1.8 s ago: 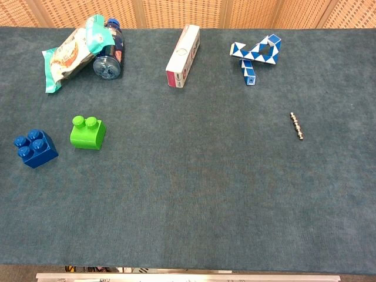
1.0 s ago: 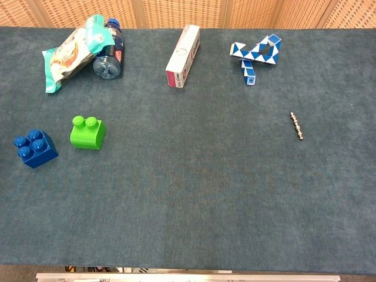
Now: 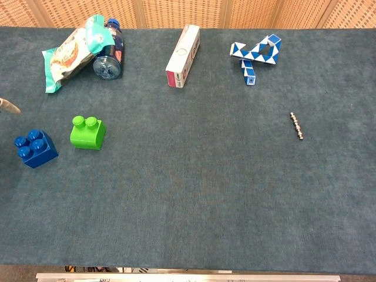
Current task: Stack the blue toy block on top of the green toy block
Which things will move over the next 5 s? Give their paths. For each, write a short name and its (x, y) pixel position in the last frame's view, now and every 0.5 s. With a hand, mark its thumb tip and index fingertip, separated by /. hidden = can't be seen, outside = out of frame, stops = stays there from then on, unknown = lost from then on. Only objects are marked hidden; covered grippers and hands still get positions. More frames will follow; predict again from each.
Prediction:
green toy block: (88, 133) (88, 133) (88, 133) (90, 133) (99, 131) (106, 128) stops
five-fingered robot hand: (0, 146)/(19, 112) (17, 152)/(41, 118) (34, 157)/(61, 125) (47, 157)/(72, 126) (62, 153)/(86, 124) (68, 148)/(94, 117) (49, 153)/(79, 118) (23, 162)/(59, 127) (17, 165)/(57, 133) (15, 165)/(52, 136) (19, 162)/(50, 137)

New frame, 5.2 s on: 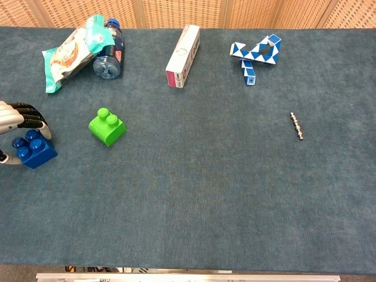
blue toy block: (35, 149) (44, 140) (63, 123) (73, 113) (84, 112) (99, 114) (101, 116) (103, 120) stops
five-fingered robot hand: (22, 162)/(49, 138) (33, 153)/(57, 128) (53, 136)/(76, 111) (65, 127)/(85, 100) (76, 125)/(95, 98) (91, 127)/(109, 100) (93, 129)/(111, 103) (94, 132)/(113, 107) (95, 134)/(113, 108) (93, 136)/(119, 100) (87, 130)/(117, 86)

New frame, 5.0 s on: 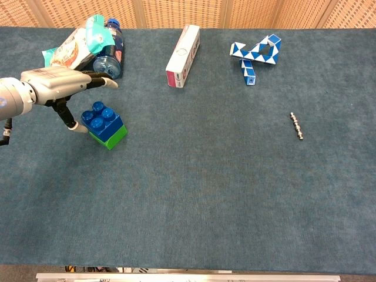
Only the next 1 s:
five-fingered robot hand: (87, 130)/(117, 86) (56, 102)/(74, 46) outside

